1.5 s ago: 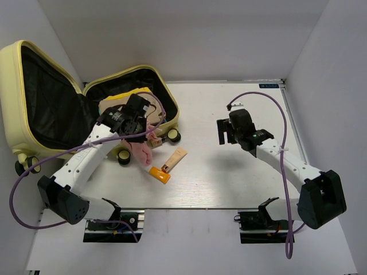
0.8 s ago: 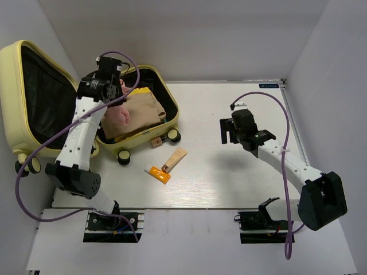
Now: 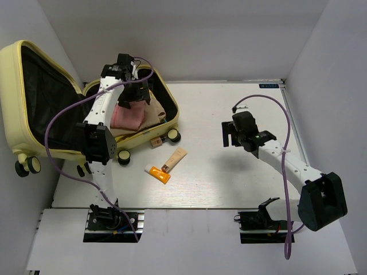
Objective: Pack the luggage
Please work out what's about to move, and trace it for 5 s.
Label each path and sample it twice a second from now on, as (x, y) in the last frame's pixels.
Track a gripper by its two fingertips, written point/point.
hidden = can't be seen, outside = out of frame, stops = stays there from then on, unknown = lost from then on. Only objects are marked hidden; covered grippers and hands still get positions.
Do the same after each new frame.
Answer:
pink towel: (128, 115) (129, 115) (129, 115) (130, 113) (131, 111) (132, 109) (133, 109) (134, 109) (132, 108) (131, 110) (131, 111)
robot's left gripper: (130, 107)/(148, 104) (118, 113)/(138, 115) (130, 120)/(143, 125) (135, 113)/(137, 114) (137, 108)/(138, 108) (144, 113)/(157, 113) (105, 118)/(123, 113) (112, 126)/(124, 121) (120, 123)/(120, 123) (120, 128)/(122, 127) (105, 106)/(119, 100)
robot's right gripper: (227, 140)/(245, 137) (225, 142)/(242, 140) (223, 144)/(240, 141) (225, 144)/(242, 141) (224, 145)/(242, 142) (224, 146)/(242, 143) (177, 105)/(191, 100) (143, 109)/(151, 108) (142, 106)/(144, 106) (140, 109)/(147, 106) (145, 103)/(159, 96)

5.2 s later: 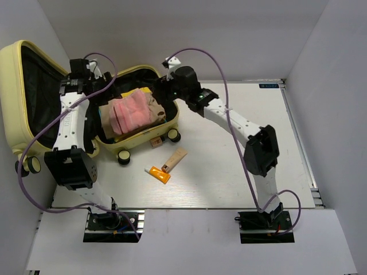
beige cosmetic tube: (174, 159) (174, 159) (174, 159) (174, 159) (174, 159) (177, 148) (147, 98) (137, 84) stops
robot's left gripper: (109, 102)/(122, 97) (132, 111)/(144, 107) (129, 103)/(144, 99) (163, 126)/(178, 133) (167, 159)/(180, 167) (173, 157)/(175, 158) (155, 91)/(157, 93) (126, 74)/(138, 86) (138, 84)/(152, 97) (147, 149)/(167, 150) (146, 182)/(164, 175)
robot's right gripper: (153, 95)/(168, 88) (195, 138)/(210, 131) (206, 137)/(223, 132) (222, 141)/(240, 138) (239, 143)/(258, 143) (242, 139)/(262, 140) (240, 139)/(259, 140) (232, 132)/(250, 132) (228, 138)/(246, 137) (229, 146)/(247, 144) (230, 148)/(248, 146)

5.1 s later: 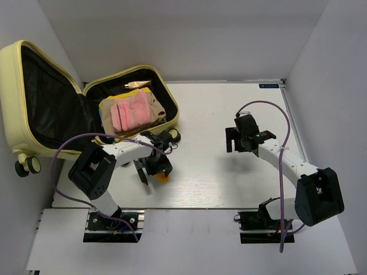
orange tube with white cap: (158, 174) (159, 171) (174, 158) (152, 104) (126, 88) stops
robot's left gripper: (147, 183)/(165, 176) (158, 174)/(163, 170) (173, 163)/(175, 163) (145, 88)/(146, 88) (121, 74)/(135, 85) (150, 126)/(163, 139) (154, 142)/(164, 153) (156, 135)/(164, 145) (150, 140)/(157, 146) (144, 144)/(156, 152) (151, 143)/(164, 150)
robot's right gripper: (230, 148)/(248, 147) (230, 146)/(248, 144) (230, 145)/(248, 143) (233, 142)/(252, 140) (233, 141)/(251, 139) (230, 143)/(247, 140) stops

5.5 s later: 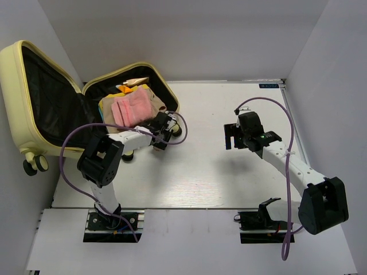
pale yellow suitcase: (82, 105) (82, 105) (82, 105) (82, 105) (82, 105) (82, 105) (82, 105) (87, 104) (114, 95) (136, 92) (140, 97)
small foundation bottle: (159, 145) hidden hidden hidden (104, 96) hidden (104, 96) (104, 96) hidden hidden hidden
robot's left gripper: (156, 143)/(163, 147) (157, 137)/(163, 143) (121, 76)/(129, 79) (109, 75)/(127, 81) (111, 137)/(134, 135) (56, 99)/(83, 92) (12, 65)/(36, 69) (14, 97)/(17, 97) (99, 54)/(100, 55) (174, 54)/(193, 61) (142, 58)/(164, 60)
robot's right gripper: (227, 143)/(245, 141) (227, 143)/(245, 141) (228, 143)/(245, 141) (225, 140)/(242, 137) (211, 130)/(226, 127) (205, 129)/(219, 126) (205, 129)/(219, 126) (205, 129)/(219, 126) (205, 131)/(218, 128) (209, 135)/(224, 133) (214, 136)/(229, 134)

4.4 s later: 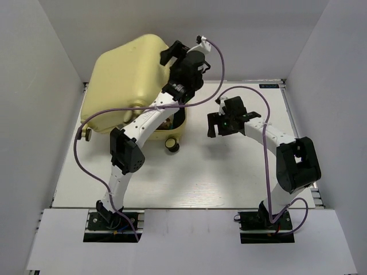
pale yellow suitcase: (135, 92) (139, 96) (142, 99) (145, 99) (157, 98) (177, 98) (192, 99) (196, 101) (197, 103) (200, 107) (205, 107)
robot's left gripper: (161, 52)/(177, 60) (168, 54)/(189, 59) (73, 112)/(91, 104) (89, 130)/(94, 127) (122, 149)/(126, 147) (166, 168)/(170, 169) (126, 131)/(141, 127) (131, 118)/(141, 113) (123, 95)/(129, 90) (148, 94)/(153, 91) (150, 117)/(153, 116)
robot's right gripper: (208, 135)/(222, 132) (215, 136)/(231, 134) (204, 125)/(218, 122) (195, 116)/(205, 114) (202, 115)/(214, 113) (256, 106)/(274, 108) (265, 110)/(285, 113) (263, 92)/(282, 94) (264, 108)/(282, 113) (275, 119)/(294, 124) (299, 136)/(317, 145)

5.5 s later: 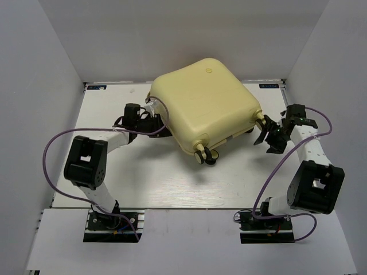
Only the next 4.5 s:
pale yellow suitcase: (205, 107) (202, 103) (201, 103) (201, 107) (200, 110) (197, 111) (197, 111) (197, 111) (194, 108) (194, 108)
robot's left gripper: (169, 134)/(172, 134) (139, 122)/(153, 121) (132, 95)/(144, 89) (144, 109)/(152, 104) (143, 143)/(154, 140) (130, 132)/(143, 124) (144, 130)/(153, 124) (150, 127)/(152, 126) stops
robot's right gripper: (254, 144)/(266, 151) (253, 116)/(261, 122) (249, 96)/(253, 99) (244, 93)/(249, 94) (238, 101)/(244, 101) (241, 97)/(255, 99) (253, 112)/(269, 114) (255, 144)/(260, 145) (247, 127)/(248, 127) (236, 131)/(244, 129)

